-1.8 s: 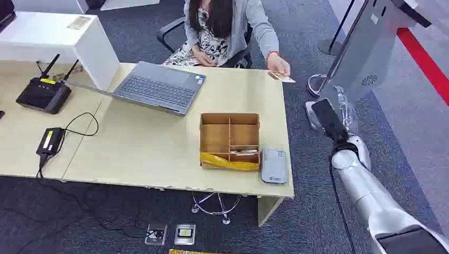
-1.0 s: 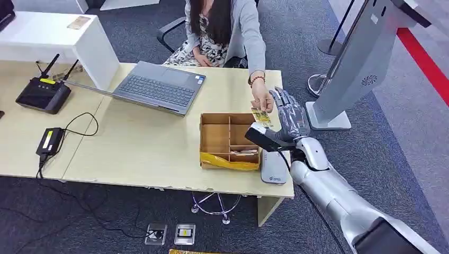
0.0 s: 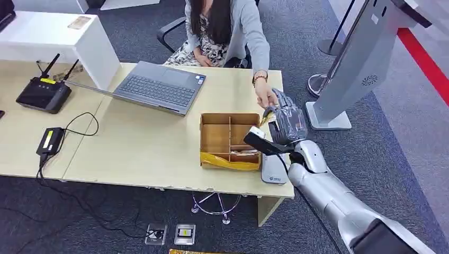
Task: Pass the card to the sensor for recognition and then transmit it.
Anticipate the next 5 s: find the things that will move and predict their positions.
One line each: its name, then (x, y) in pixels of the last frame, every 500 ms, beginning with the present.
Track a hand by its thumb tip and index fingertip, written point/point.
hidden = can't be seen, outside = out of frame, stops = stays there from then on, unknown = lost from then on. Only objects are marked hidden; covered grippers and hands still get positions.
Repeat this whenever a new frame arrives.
yellow printed card: (268, 117) (284, 124) (297, 143) (297, 155) (294, 160) (291, 162) (287, 151) (279, 138) (264, 123) (249, 108) (238, 95)
grey robot hand: (271, 121)/(265, 114) (286, 128)/(280, 121) (300, 146)/(292, 140) (298, 158)/(291, 152) (295, 163)/(288, 158) (293, 165)/(284, 160) (289, 154)/(281, 149) (281, 142)/(273, 136) (267, 127)/(259, 121) (252, 112)/(244, 106) (237, 110)/(237, 92)
human hand on the right: (267, 107)/(262, 107) (210, 44)/(204, 39) (201, 4)/(198, 0) (201, 3)/(198, 0) (201, 3)/(198, 0) (203, 11)/(201, 8) (213, 50)/(214, 51) (220, 76)/(223, 79) (226, 83)/(230, 87) (231, 90)/(236, 96) (234, 84)/(236, 91)

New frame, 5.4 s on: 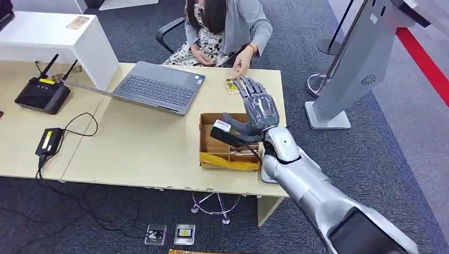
grey robot hand: (225, 114)/(234, 81) (237, 120)/(252, 93) (238, 147)/(254, 108) (232, 163)/(240, 124) (227, 173)/(228, 135) (222, 175)/(220, 138) (219, 172)/(218, 137) (224, 172)/(223, 138) (228, 173)/(228, 140) (230, 172)/(231, 139) (234, 168)/(236, 135)
human hand on the right: (234, 72)/(234, 79) (196, 46)/(192, 51) (189, 48)/(186, 55) stops

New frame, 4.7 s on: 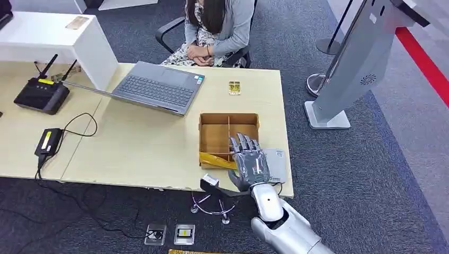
yellow printed card: hidden (244, 152) (244, 152) (241, 145) (237, 136) (232, 128) (223, 117) (211, 105) (216, 90) (221, 81) (221, 81)
grey robot hand: (230, 171)/(232, 138) (236, 166)/(239, 133) (238, 163)/(241, 133) (238, 153)/(239, 128) (236, 141)/(237, 123) (235, 129)/(234, 118) (225, 118)/(223, 108) (214, 107)/(210, 97) (204, 112)/(208, 87) (225, 108)/(238, 78) (291, 87)/(311, 69)
human hand on the right: (190, 48)/(187, 55) (190, 48)/(187, 55) (190, 48)/(187, 55) (190, 48)/(187, 55) (190, 48)/(187, 55) (190, 48)/(187, 55) (197, 64)/(197, 71) (206, 83)/(208, 90) (215, 80)/(218, 86) (213, 67)/(214, 72) (193, 46)/(189, 52)

